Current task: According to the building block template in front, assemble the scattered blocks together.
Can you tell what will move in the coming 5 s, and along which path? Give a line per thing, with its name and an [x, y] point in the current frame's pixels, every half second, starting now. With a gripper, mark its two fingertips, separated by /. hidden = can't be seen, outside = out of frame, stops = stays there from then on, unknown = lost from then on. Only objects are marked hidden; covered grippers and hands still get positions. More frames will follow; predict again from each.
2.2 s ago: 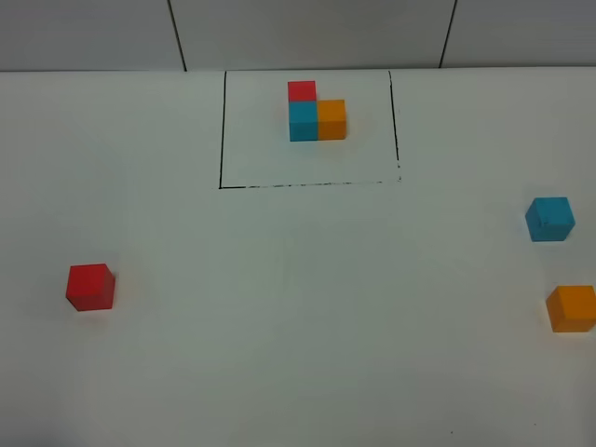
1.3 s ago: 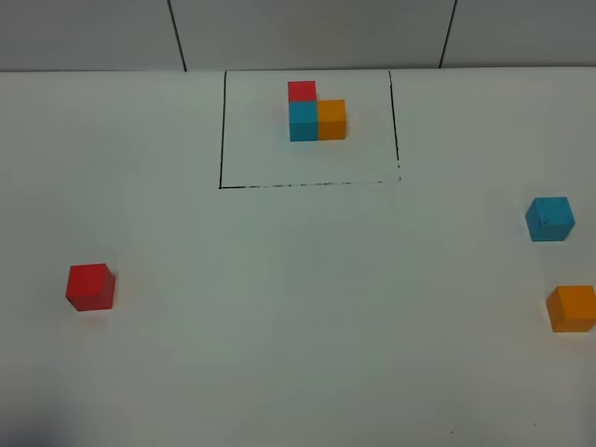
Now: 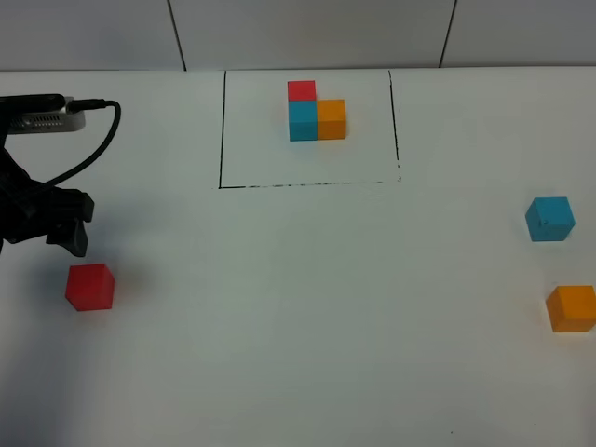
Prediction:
red cube: [90, 287] [90, 287] [90, 287] [90, 287] [90, 287] [90, 287] [92, 278] [135, 231] [224, 199] [272, 199] [295, 204]
left gripper: [80, 255]/[0, 255] [94, 271]/[14, 275] [107, 285]/[30, 291] [119, 297]/[46, 302] [120, 299]/[56, 303] [112, 299]/[67, 302] [111, 291]/[69, 291] [152, 249]/[123, 228] [225, 226]/[220, 191] [266, 226]/[269, 190] [286, 230]/[292, 194]

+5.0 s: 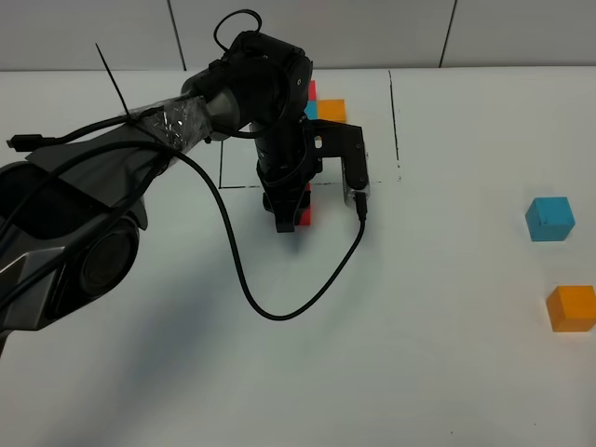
left gripper: [286, 230]/[292, 194] [289, 228]/[294, 192] [289, 229]/[295, 191] [291, 222]/[296, 179] [284, 174]/[289, 137] [212, 103]/[215, 65] [95, 105]/[92, 60] outside outside outside outside

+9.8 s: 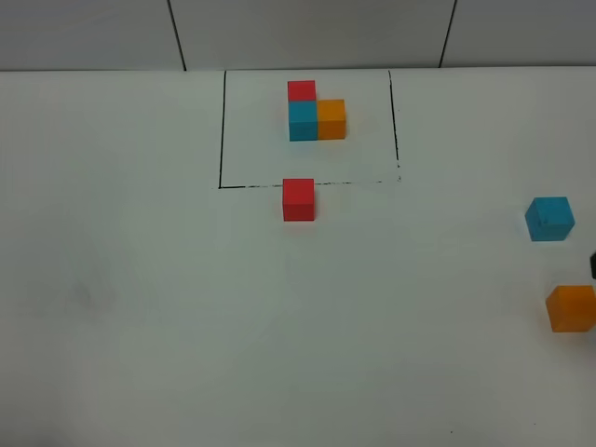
blue cube: [549, 219] [549, 219] [549, 219] [551, 219] [547, 215] [497, 207] [412, 245] [373, 245] [333, 246] [299, 245] [298, 241]
right gripper: [594, 277]/[594, 277] [537, 219]/[594, 216] [521, 221]/[594, 219] [534, 228]/[583, 227] [532, 226]/[571, 226] [480, 218]/[522, 217] [392, 255]/[432, 253] [353, 255]/[392, 254] [315, 254]/[353, 254] [280, 254]/[317, 254] [280, 250]/[316, 249]

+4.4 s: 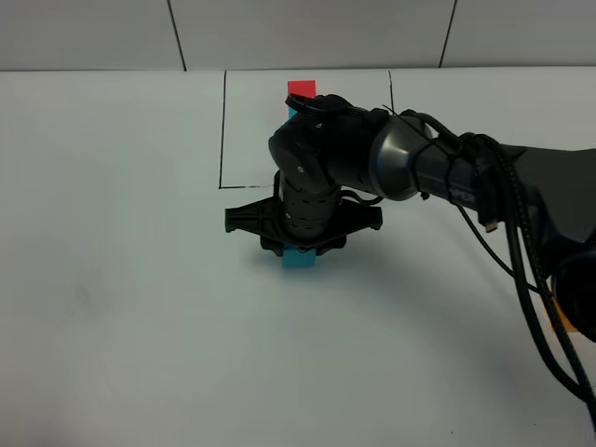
blue cube: [299, 246] [298, 241] [297, 237] [297, 233] [297, 231] stops
right gripper: [280, 254]/[318, 254] [280, 251]/[316, 250] [280, 247]/[315, 246] [279, 245]/[315, 243] [278, 243]/[314, 241] [278, 241]/[314, 239] [277, 240]/[314, 238] [277, 239]/[314, 238] [277, 239]/[314, 238] [273, 244]/[320, 243] [263, 226]/[338, 220]

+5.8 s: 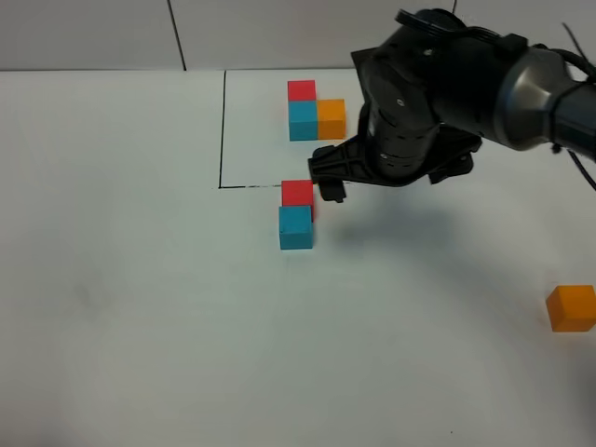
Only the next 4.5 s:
orange cube: [573, 308] [573, 308] [573, 308] [573, 308] [573, 308] [573, 303] [529, 272] [429, 234] [357, 225] [344, 225]
right gripper: [339, 201]/[434, 183] [445, 249]/[530, 236] [531, 305]/[594, 298] [534, 313]/[594, 306] [539, 323]/[594, 312] [550, 327]/[592, 304] [530, 304]/[544, 266] [451, 269]/[446, 228] [383, 250]/[373, 214] [363, 256]/[358, 214]

